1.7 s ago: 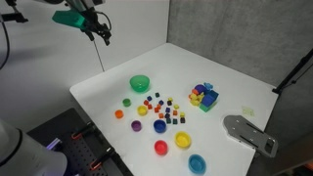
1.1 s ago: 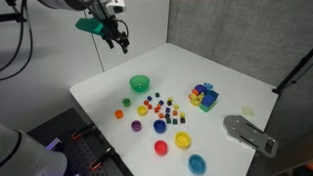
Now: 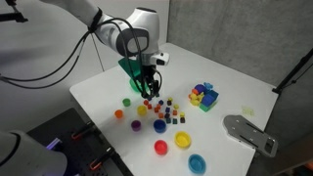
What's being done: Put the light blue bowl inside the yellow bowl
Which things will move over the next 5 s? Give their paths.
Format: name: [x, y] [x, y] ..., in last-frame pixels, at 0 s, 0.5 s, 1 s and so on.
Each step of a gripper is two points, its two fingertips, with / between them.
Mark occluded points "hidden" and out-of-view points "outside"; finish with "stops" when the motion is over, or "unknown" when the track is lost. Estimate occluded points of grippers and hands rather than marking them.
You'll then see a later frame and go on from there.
light blue bowl: [197, 164] [197, 164] [197, 164] [197, 164] [197, 164] [197, 164] [197, 164] hidden hidden hidden [200, 151]
gripper: [151, 97]/[143, 87] [152, 98]/[144, 88] [167, 110]/[160, 97] [181, 131]/[175, 116] [190, 153]/[186, 135] [197, 171]/[195, 151] outside/[198, 160] outside/[197, 164] outside/[197, 169] [199, 174]/[199, 172] [202, 168]/[201, 166]

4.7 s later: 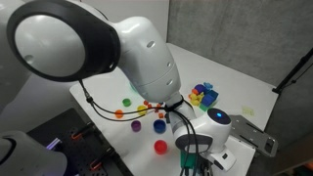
light blue bowl: hidden [199, 150] [188, 134] [181, 131] [181, 132] [181, 134] [182, 136] [182, 138] stops
gripper: [200, 173]/[200, 171] [202, 161]/[201, 158] [189, 143]/[189, 141] [182, 137]/[182, 135] [183, 138]/[183, 136] [184, 141]/[184, 139] [184, 143]/[184, 141] [184, 143]/[184, 140] [184, 148]/[183, 134] [181, 140]/[177, 124] [174, 121]/[167, 108]

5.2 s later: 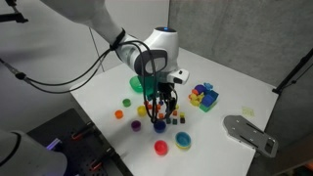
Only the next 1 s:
gripper: [169, 113]/[162, 101] [158, 93]/[149, 81] [148, 75]/[137, 63]

